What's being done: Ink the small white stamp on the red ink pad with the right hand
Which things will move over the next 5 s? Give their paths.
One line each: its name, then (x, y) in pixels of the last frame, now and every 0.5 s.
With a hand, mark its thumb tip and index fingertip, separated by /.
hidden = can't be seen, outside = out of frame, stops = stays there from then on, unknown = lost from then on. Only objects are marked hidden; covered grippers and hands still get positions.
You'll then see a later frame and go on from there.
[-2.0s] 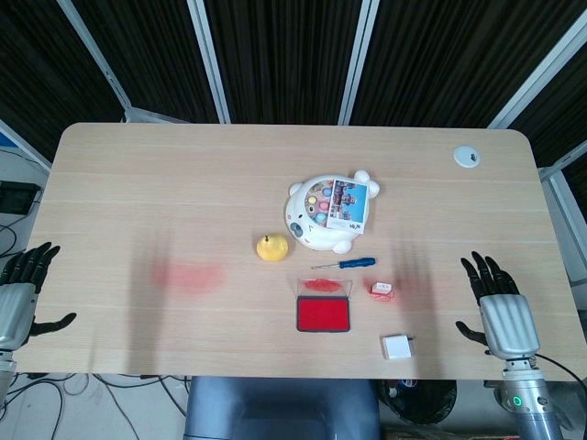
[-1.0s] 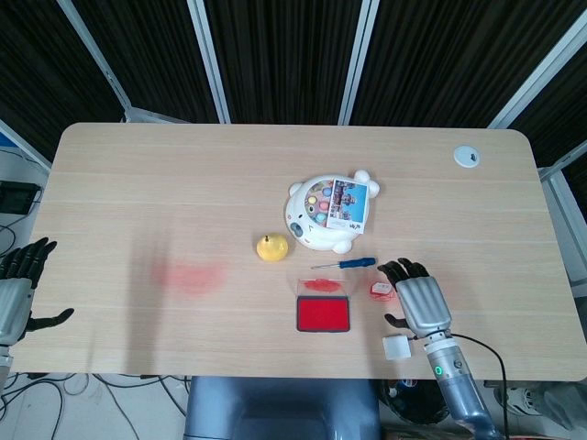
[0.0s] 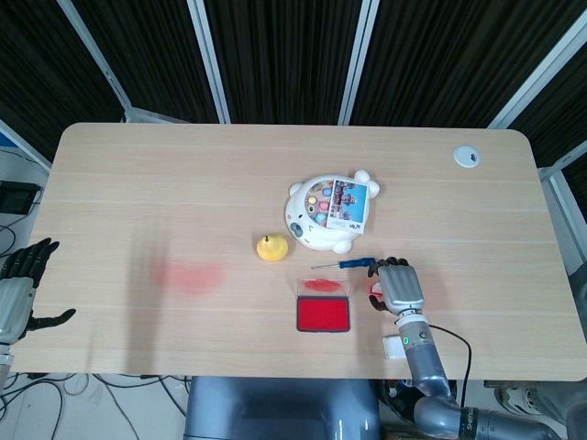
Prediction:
small white stamp: (382, 290) (382, 289) (382, 289) (382, 287) (371, 297) (341, 322) (319, 318) stops
right robot hand: (371, 296)/(370, 275) (375, 293)/(374, 280) (379, 292)/(378, 281) (378, 290)/(377, 278) (368, 302)/(366, 290) (340, 327)/(337, 316) (317, 324)/(314, 313) (315, 321)/(310, 311) stops

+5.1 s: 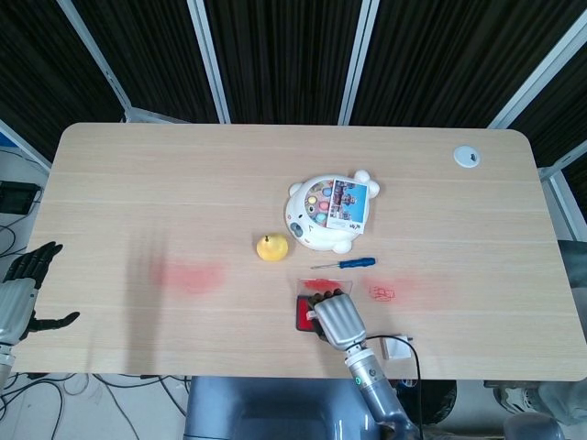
small white stamp: (316, 314) (351, 299) (366, 297) (367, 294) (370, 294) (372, 294) stops
right robot hand: (314, 319)/(311, 309) (349, 304)/(346, 294) (365, 302)/(362, 291) (365, 299)/(363, 288) (367, 298)/(366, 287) (370, 299)/(368, 287) (371, 299)/(369, 288) (371, 300)/(370, 289) (372, 302)/(369, 289) (372, 305)/(366, 275) (374, 303)/(367, 256)

